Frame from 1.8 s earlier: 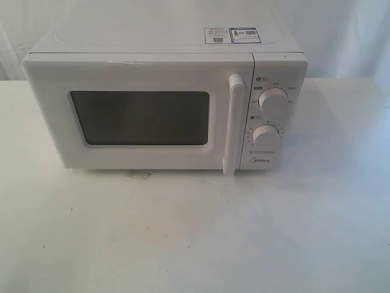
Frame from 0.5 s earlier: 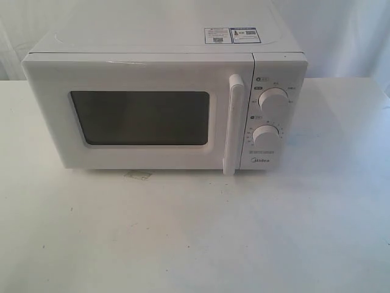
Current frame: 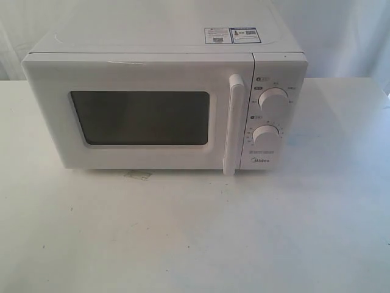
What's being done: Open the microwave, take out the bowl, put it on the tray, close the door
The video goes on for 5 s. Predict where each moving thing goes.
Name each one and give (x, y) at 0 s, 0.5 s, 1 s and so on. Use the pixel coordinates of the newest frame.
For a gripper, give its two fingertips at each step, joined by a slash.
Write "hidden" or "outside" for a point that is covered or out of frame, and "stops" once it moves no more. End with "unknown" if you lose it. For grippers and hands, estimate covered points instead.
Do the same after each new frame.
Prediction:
robot's right gripper: outside outside outside outside (344, 140)/(344, 140) (260, 186)/(260, 186) (341, 110)/(341, 110) (239, 139)/(239, 139) (240, 127)/(255, 105) (235, 132)/(250, 110) (237, 131)/(252, 110)

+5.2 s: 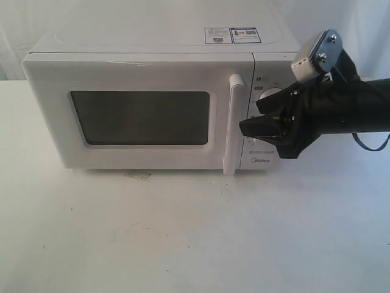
robot's right gripper: (240, 129)/(256, 108) (235, 122)/(252, 106) (231, 121)/(247, 103) (222, 116)/(239, 98) (215, 122)/(230, 103) (213, 122)/(228, 103) (213, 122)/(228, 103) (213, 122)/(228, 104) (213, 123)/(228, 104) (212, 132)/(222, 113) (216, 137)/(218, 130)

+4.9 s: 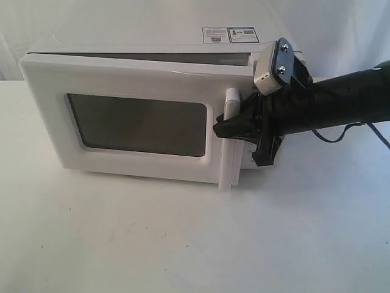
white microwave door: (141, 120) (141, 120) (141, 121) (141, 122) (138, 128) (129, 145) (101, 171) (60, 188) (35, 178) stops
robot's right gripper: (216, 135)/(219, 129) (224, 154)/(232, 135) (257, 133)/(269, 119) (259, 100)/(259, 100) (257, 134)/(257, 134) (240, 127)/(240, 127) (191, 188)/(191, 188) (187, 187)/(187, 187) (153, 194)/(153, 194) (137, 162)/(137, 162) (132, 127)/(132, 127)

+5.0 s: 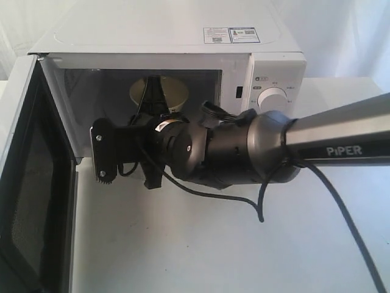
robot's right gripper: (134, 127)/(134, 127) (140, 121)/(140, 121) (136, 120)/(136, 120) (140, 112)/(140, 112) (142, 113)/(142, 113) (138, 130)/(138, 121) (137, 125)/(137, 101) (136, 127)/(138, 99) (151, 123)/(153, 95) (147, 120)/(150, 92) (142, 123)/(145, 96)

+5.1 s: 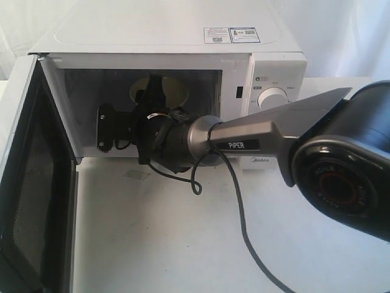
cream ceramic bowl: (159, 98) (159, 98) (162, 96) (160, 92) (153, 93) (151, 101) (201, 125) (280, 159) (252, 172) (211, 179) (221, 177)
robot's right gripper: (141, 125)/(144, 98) (147, 125)/(150, 99) (151, 120)/(153, 103) (152, 114)/(152, 111) (136, 117)/(136, 115) (139, 123)/(141, 121) (155, 144)/(157, 142) (233, 170)/(235, 168) (240, 170)/(244, 168) (173, 234)/(176, 229) (200, 225)/(203, 221)

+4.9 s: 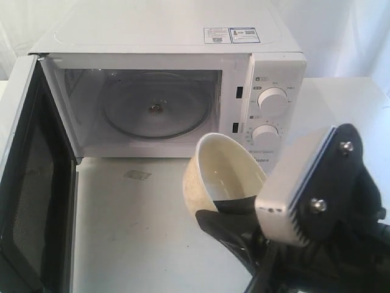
cream ceramic bowl: (226, 186) (202, 140) (267, 181) (309, 210) (315, 219) (318, 227) (314, 229) (315, 234) stops
robot's right gripper: (198, 224)/(202, 220) (173, 163)/(177, 160) (203, 225)/(205, 221) (288, 217)/(290, 214) (295, 236)/(297, 234) (289, 241)/(292, 239) (281, 239)/(284, 236) (275, 250)/(288, 236) (281, 220)/(294, 209) outside outside

